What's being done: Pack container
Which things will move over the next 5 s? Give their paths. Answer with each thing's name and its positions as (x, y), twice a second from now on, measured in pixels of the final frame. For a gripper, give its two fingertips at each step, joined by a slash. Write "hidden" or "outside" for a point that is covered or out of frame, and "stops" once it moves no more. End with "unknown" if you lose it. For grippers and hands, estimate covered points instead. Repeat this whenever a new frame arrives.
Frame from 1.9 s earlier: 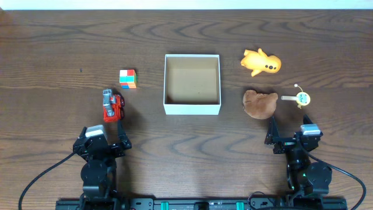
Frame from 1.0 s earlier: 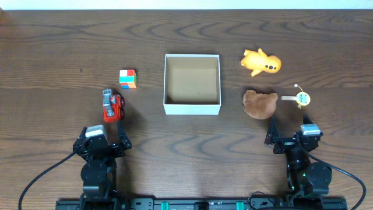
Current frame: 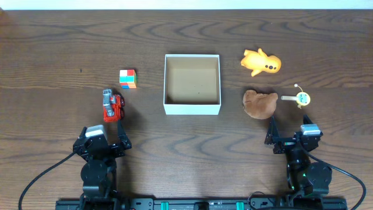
robot's left gripper: (87, 128)/(118, 121) (87, 128)/(118, 121) (87, 128)/(118, 121) (87, 128)/(118, 121) (87, 124)/(119, 118) (74, 73)/(111, 69) (82, 30)/(117, 27) (102, 48)/(132, 47) (114, 66)/(140, 65) (108, 73)/(134, 72) (114, 79)/(137, 78)

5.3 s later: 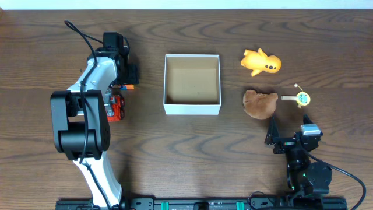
multicolored puzzle cube: (126, 80) (125, 80) hidden (162, 54) (181, 62) hidden hidden hidden hidden (179, 71) (179, 71)
robot's left gripper: (118, 80)/(134, 79) (120, 79)/(132, 79) (120, 52)/(133, 51) (164, 43)/(178, 45) (178, 56)/(191, 59) (171, 62)/(184, 64) (171, 66)/(183, 68) (171, 67)/(185, 69) (171, 67)/(185, 69) (170, 64)/(184, 67) (189, 61)/(194, 62)

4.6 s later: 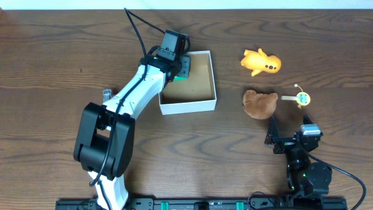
robot's left gripper: (176, 62)/(187, 63) (191, 61)/(193, 62) (191, 67)/(193, 68) (188, 66)/(190, 66) (189, 67)/(191, 67) (186, 70)/(188, 71) (177, 60)/(179, 60) (183, 66)/(184, 66) (183, 67)/(183, 68) (180, 66)/(180, 66) (183, 69)/(183, 70)

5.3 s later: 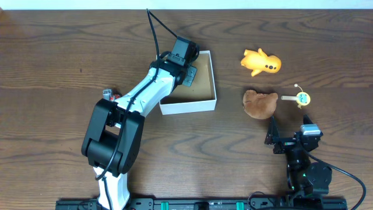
robot's left gripper: (182, 71)/(183, 71) (178, 71)/(178, 71) (173, 67)/(174, 68) (172, 61)/(173, 61) (104, 58)/(136, 59) (83, 84)/(114, 77) (95, 95)/(124, 91) (96, 98)/(123, 95) (100, 102)/(126, 99) (102, 105)/(128, 103) (102, 105)/(127, 102)

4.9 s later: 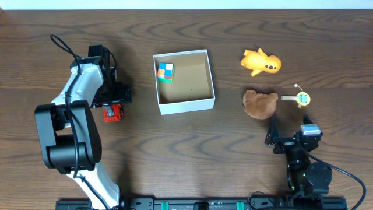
red toy fire truck: (113, 106) (114, 107) (114, 107) (114, 107) (114, 107) (114, 107) (115, 107) (115, 107) (116, 107) (117, 106) (115, 96)
robot's left gripper: (103, 105)/(127, 102) (106, 106)/(129, 102) (106, 107)/(130, 104) (106, 106)/(129, 103) (107, 106)/(129, 104) (106, 104)/(130, 103) (105, 104)/(129, 103) (106, 109)/(129, 109) (109, 109)/(126, 109) (110, 108)/(124, 108) (107, 97)/(122, 96)

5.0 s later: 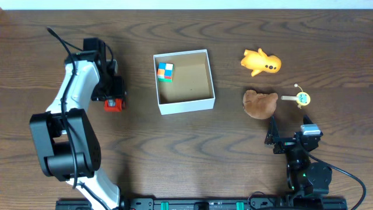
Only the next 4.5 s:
red toy fire truck: (115, 96) (118, 72) (163, 55) (178, 67) (175, 72) (171, 76) (169, 78) (168, 79) (168, 83) (170, 88)
robot's left gripper: (107, 97)/(122, 96) (110, 72)/(125, 70) (155, 55)/(170, 54) (171, 67)/(185, 66) (167, 75)/(181, 75) (163, 76)/(177, 76) (162, 79)/(176, 79) (160, 79)/(174, 79) (161, 84)/(175, 84) (161, 87)/(178, 87)

